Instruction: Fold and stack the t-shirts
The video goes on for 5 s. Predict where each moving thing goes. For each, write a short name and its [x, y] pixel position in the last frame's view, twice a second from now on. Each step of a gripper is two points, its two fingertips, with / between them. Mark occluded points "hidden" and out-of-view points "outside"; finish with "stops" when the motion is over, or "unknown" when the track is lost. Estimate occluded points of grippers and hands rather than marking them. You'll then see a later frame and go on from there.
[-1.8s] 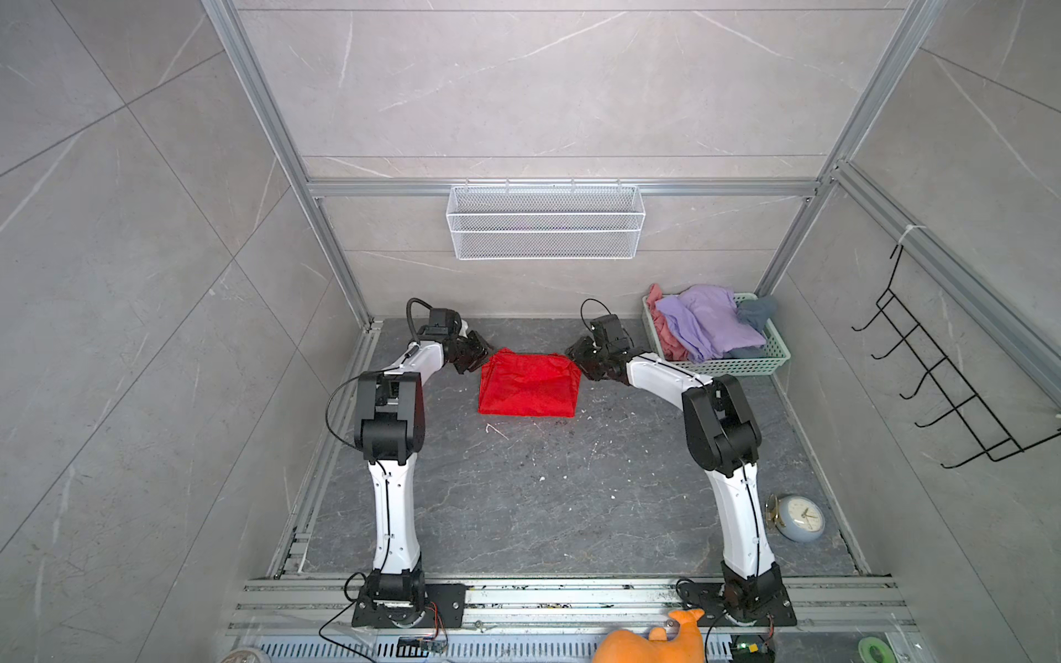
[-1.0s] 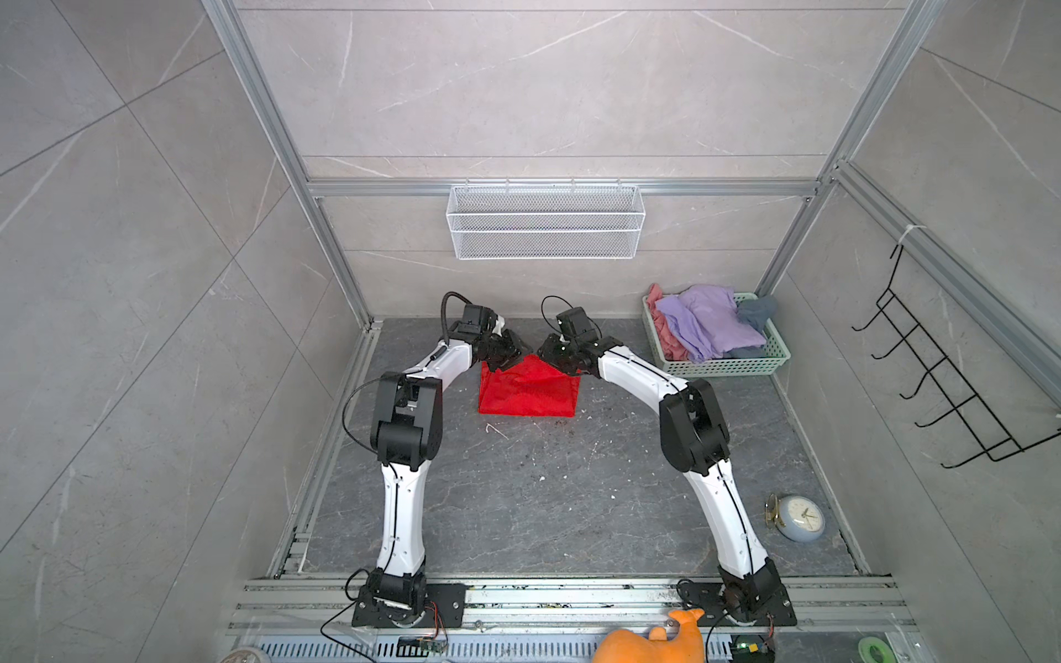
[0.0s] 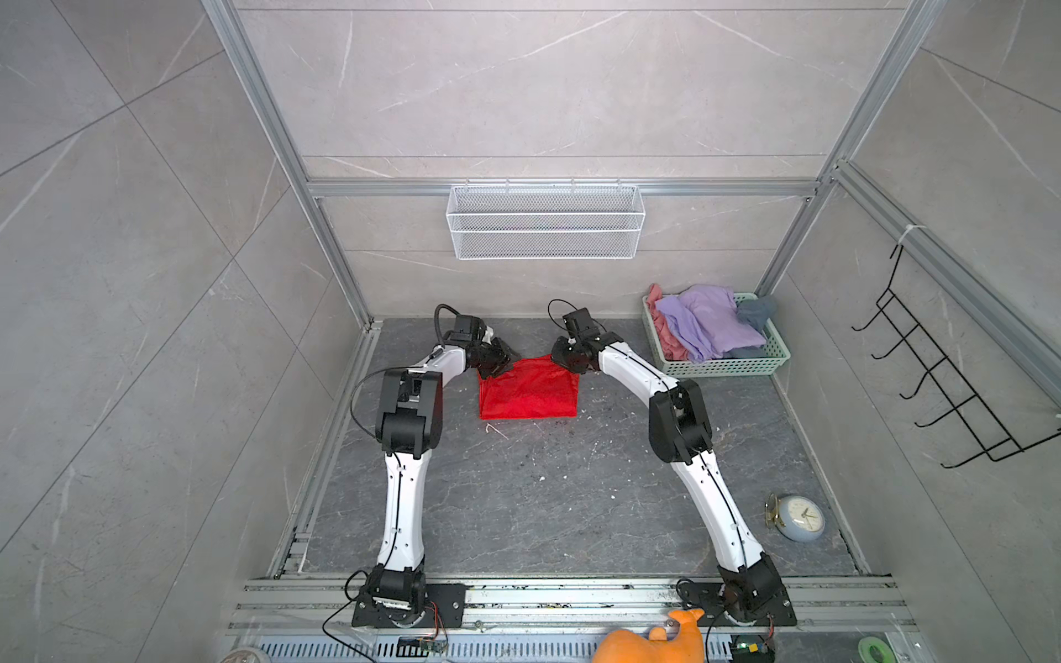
red folded t-shirt: [529, 388] [514, 390] [514, 390] [512, 391] [509, 393] [507, 393] [507, 393] [507, 394] [501, 394] [459, 409] [389, 453]
left gripper: [511, 360]/[501, 371] [489, 353]/[476, 368] [542, 374]/[536, 388] [560, 394]/[552, 411] [549, 400]/[540, 417] [515, 417]/[503, 432] [504, 414]/[491, 429] [521, 386]/[509, 401] [525, 383]/[514, 396] [475, 395]/[462, 407] [405, 437]/[393, 456]
right gripper: [552, 356]/[564, 368] [590, 330]/[589, 345] [636, 346]/[632, 364] [652, 366]/[648, 386] [650, 367]/[646, 387] [638, 373]/[634, 391] [635, 373]/[632, 391] [641, 372]/[638, 390] [648, 372]/[644, 391] stops

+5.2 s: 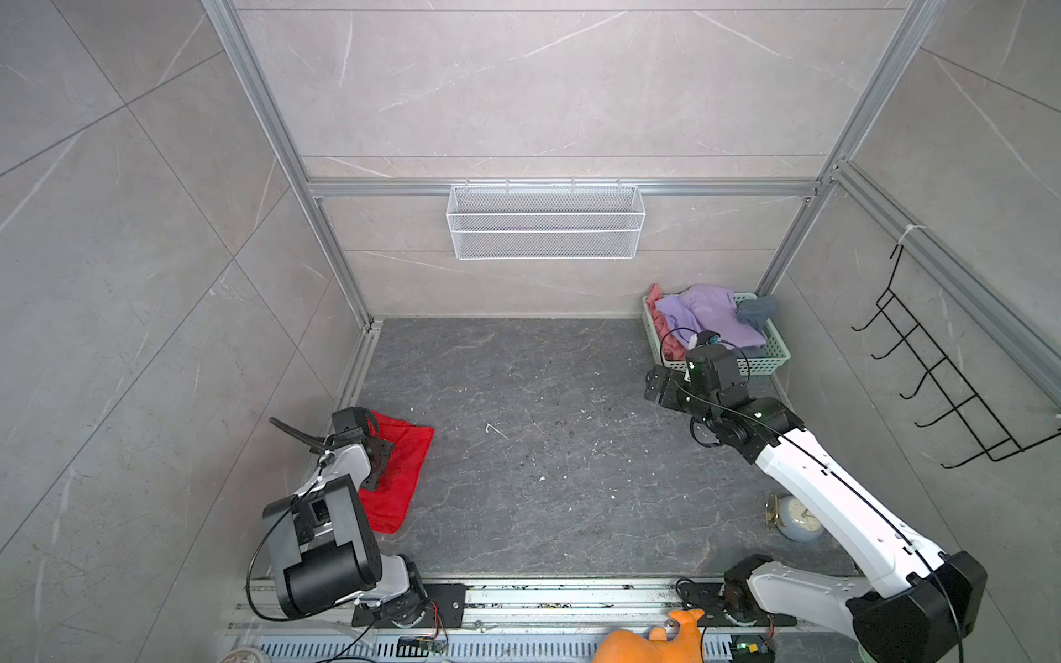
left gripper: [388, 452]/[378, 474] [381, 456]/[373, 479] [381, 407]/[368, 429] [416, 387]/[411, 406] [441, 404]/[442, 421] [445, 426]/[445, 443] stops
right gripper: [650, 378]/[645, 396] [653, 380]/[650, 398] [656, 380]/[651, 398] [670, 373]/[665, 391] [689, 382]/[684, 399] [694, 402]/[690, 419] [678, 421]/[676, 438] [670, 418]/[668, 434] stops

